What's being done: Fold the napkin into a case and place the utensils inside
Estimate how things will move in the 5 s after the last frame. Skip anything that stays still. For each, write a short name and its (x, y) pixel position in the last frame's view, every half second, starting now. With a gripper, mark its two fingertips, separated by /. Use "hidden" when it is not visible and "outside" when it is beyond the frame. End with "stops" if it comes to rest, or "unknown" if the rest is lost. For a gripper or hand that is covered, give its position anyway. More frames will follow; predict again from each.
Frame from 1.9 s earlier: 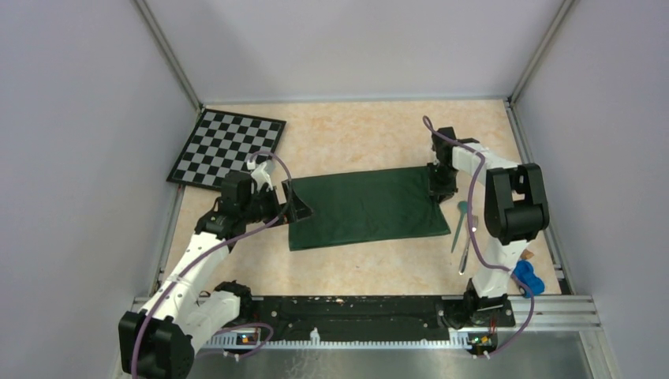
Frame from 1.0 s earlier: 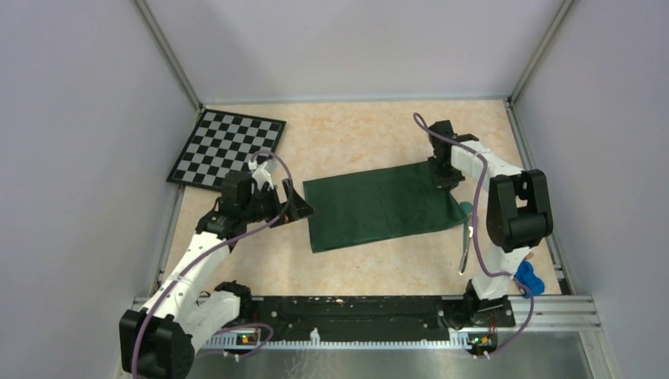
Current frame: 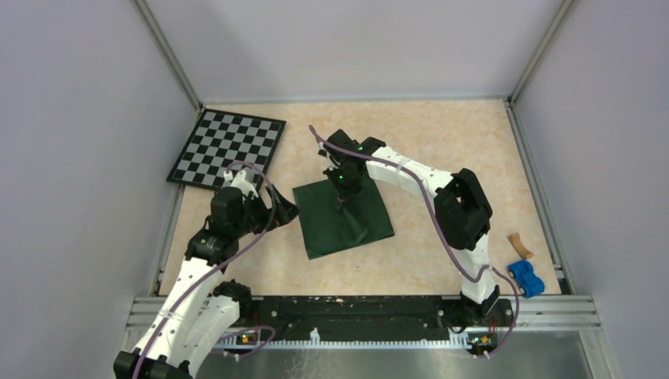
dark green napkin: (343, 217) (340, 217) (339, 216) (339, 216) (339, 215) (338, 214) (337, 214) (341, 213) (353, 211) (365, 210) (365, 209)
robot's left gripper: (279, 218)/(300, 209) (278, 221)/(299, 211) (277, 221)/(298, 211) (277, 221)/(298, 211) (276, 221)/(297, 211) (276, 222)/(297, 212) (275, 223)/(297, 213) (269, 217)/(291, 207) (292, 209)/(311, 200) (325, 187)/(341, 181) (333, 197)/(339, 195)
robot's right gripper: (339, 207)/(339, 207) (327, 210)/(327, 210) (323, 209)/(323, 209) (311, 209)/(321, 207) (326, 200)/(341, 200) (340, 195)/(354, 199) (325, 188)/(334, 192) (291, 170)/(300, 176) (355, 226)/(357, 226) (397, 209)/(402, 208) (391, 200)/(395, 201)

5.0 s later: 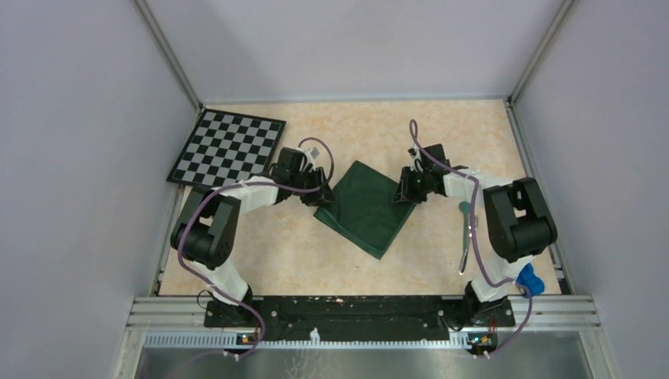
dark green napkin: (365, 209) (364, 211) (364, 212) (363, 212) (362, 212) (358, 219) (356, 223) stops
robot's left gripper: (331, 203)/(337, 201) (319, 210)/(329, 208) (320, 213)/(324, 212) (318, 217)/(321, 216) (316, 219)/(320, 218) (315, 236)/(320, 235) (324, 226)/(333, 223) (316, 247)/(324, 245) (331, 193)/(341, 189) (329, 196)/(338, 192) (317, 201)/(333, 196)
robot's right gripper: (392, 202)/(396, 202) (386, 204)/(390, 205) (341, 177)/(347, 181) (334, 167)/(343, 172) (334, 168)/(342, 174) (336, 167)/(347, 171) (366, 219)/(376, 221) (371, 227)/(381, 228) (366, 186)/(376, 189) (380, 188)/(389, 193) (379, 195)/(390, 197)

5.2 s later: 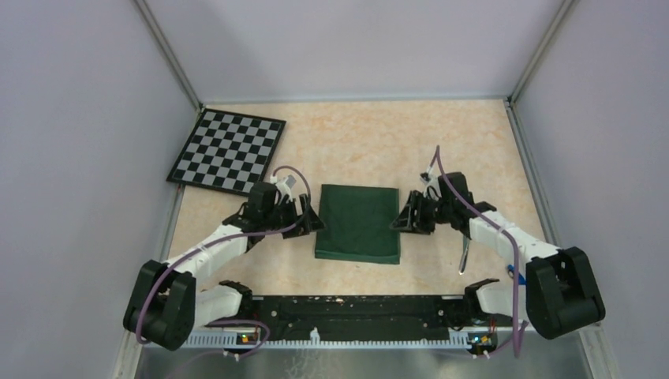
robot's left gripper: (310, 231)/(326, 227) (318, 251)/(329, 249) (319, 257)/(332, 255) (314, 256)/(327, 253) (313, 253)/(325, 251) (314, 252)/(324, 250) (313, 253)/(322, 251) (317, 253)/(322, 252) (318, 257)/(323, 256) stops
robot's right gripper: (391, 227)/(399, 229) (398, 246)/(404, 249) (399, 249)/(405, 251) (400, 246)/(405, 249) (399, 244)/(401, 245) (399, 248)/(404, 250) (402, 250)/(402, 250) (395, 241)/(395, 241) (350, 211)/(350, 211) (329, 195)/(329, 195) (324, 193)/(324, 193)

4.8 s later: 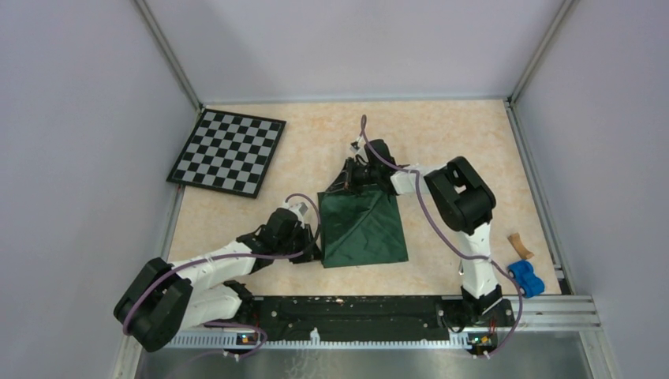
robot's left gripper: (321, 258)/(324, 257) (321, 258)/(324, 258) (314, 259)/(319, 258) (332, 237)/(334, 237) (330, 243)/(330, 243) (327, 248)/(327, 248) (317, 199)/(322, 198) stops
robot's right gripper: (326, 193)/(326, 193) (324, 196)/(324, 196) (322, 193)/(322, 193) (321, 195)/(328, 198) (337, 204)/(343, 206) (361, 201)/(367, 204) (364, 199)/(370, 202) (366, 203)/(371, 206) (366, 204)/(371, 207) (365, 203)/(370, 205) (364, 197)/(369, 200)

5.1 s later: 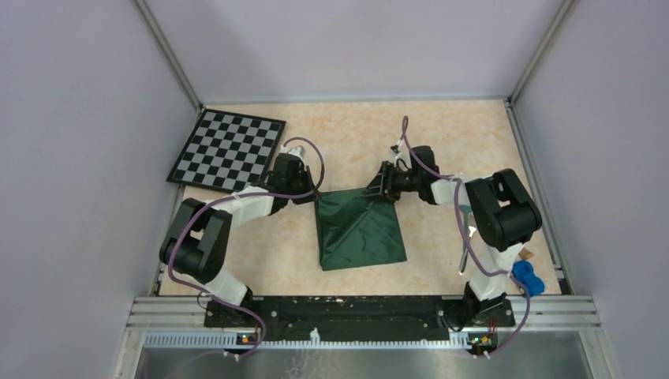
robot's left gripper: (320, 195)/(320, 195) (318, 197)/(318, 197) (317, 202)/(317, 202) (315, 203)/(315, 203) (314, 204)/(314, 204) (314, 204)/(314, 204) (311, 204)/(311, 204) (309, 207)/(309, 207) (310, 205)/(310, 205) (302, 206)/(313, 203) (302, 197)/(313, 195)
robot's right gripper: (360, 195)/(365, 198) (324, 230)/(329, 231) (329, 243)/(334, 244) (319, 255)/(324, 256) (321, 263)/(326, 264) (317, 266)/(322, 266) (318, 266)/(323, 266) (316, 256)/(321, 256) (322, 262)/(328, 263) (331, 215)/(337, 216) (353, 191)/(360, 193)

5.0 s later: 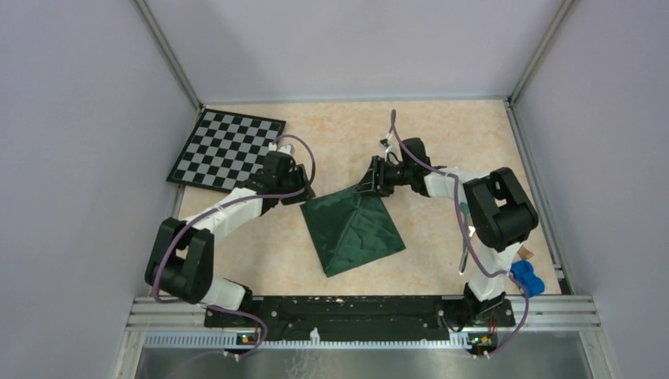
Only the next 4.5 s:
robot's left gripper: (302, 198)/(313, 195) (307, 203)/(311, 202) (308, 200)/(308, 200) (308, 207)/(308, 207) (308, 207)/(308, 207) (308, 204)/(308, 204) (303, 204)/(309, 203) (311, 205)/(320, 203) (303, 212)/(316, 205) (297, 214)/(309, 206)
robot's right gripper: (353, 191)/(360, 194) (352, 186)/(357, 188) (352, 179)/(357, 181) (352, 182)/(357, 185) (352, 177)/(358, 180) (356, 182)/(364, 185) (349, 240)/(357, 240) (359, 239)/(364, 239) (352, 237)/(363, 232) (331, 257)/(341, 244)

